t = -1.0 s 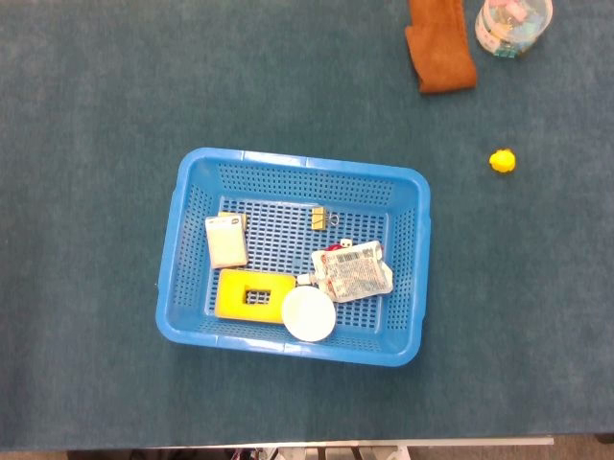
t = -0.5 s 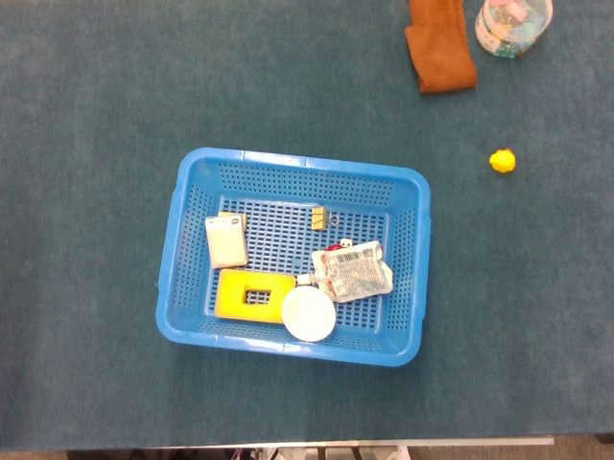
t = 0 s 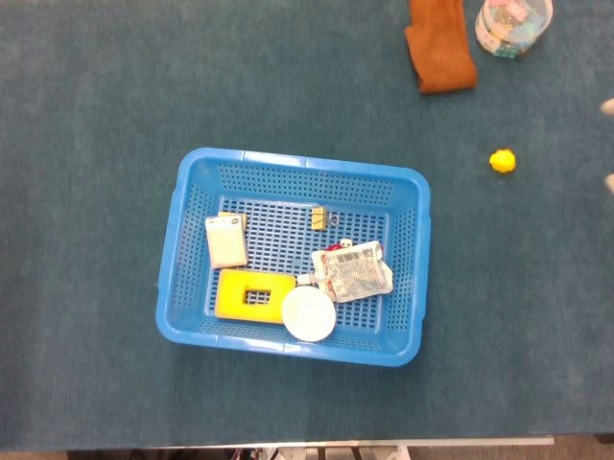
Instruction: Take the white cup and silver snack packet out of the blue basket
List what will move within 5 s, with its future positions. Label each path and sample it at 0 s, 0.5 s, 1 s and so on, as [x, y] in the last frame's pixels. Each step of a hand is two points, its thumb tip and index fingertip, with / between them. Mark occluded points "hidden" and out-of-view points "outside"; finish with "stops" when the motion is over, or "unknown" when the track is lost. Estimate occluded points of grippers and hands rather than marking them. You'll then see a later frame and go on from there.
white paper cup: [309, 313] [309, 313] [309, 313] [309, 313] [309, 313] [312, 312] [352, 246] [458, 158] [457, 143] [440, 148] [440, 147]
five-fingered robot hand: [607, 180]/[602, 107] [464, 235]/[427, 176] [394, 310]/[328, 267] [366, 320]/[283, 284] [345, 324]/[260, 296] [333, 326]/[283, 305] [372, 267]/[319, 236] [460, 186]/[431, 143] [466, 165]/[437, 111] [458, 168]/[409, 89] [424, 204]/[364, 128]

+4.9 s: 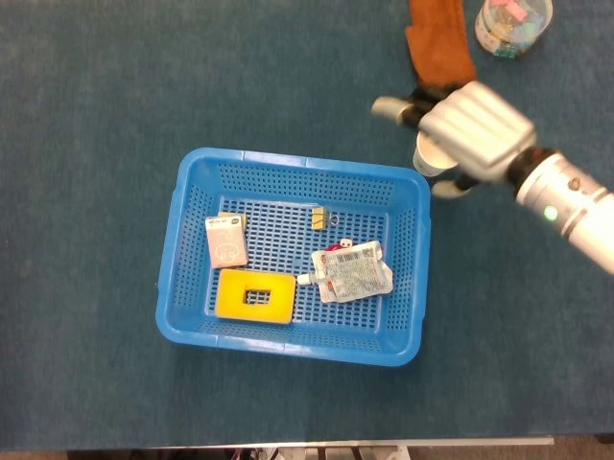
silver spouted snack packet: [350, 272] [350, 272] [350, 272] [348, 277] [345, 287] [344, 286] [328, 283] [343, 248] [405, 190] [523, 183] [480, 205]
small red item: [334, 250] [334, 250] [334, 250] hidden hidden hidden [307, 268] [327, 232] [392, 171] [532, 155] hidden
five-fingered robot hand: [435, 190]/[375, 106] [382, 263]/[321, 213] [374, 263]/[317, 231] [363, 270]/[316, 247] [351, 280]/[313, 259] [347, 280]/[314, 262] [340, 278]/[303, 261] [362, 248]/[319, 222] [430, 197]/[387, 160] [553, 192]/[519, 151] [531, 176]/[487, 103]

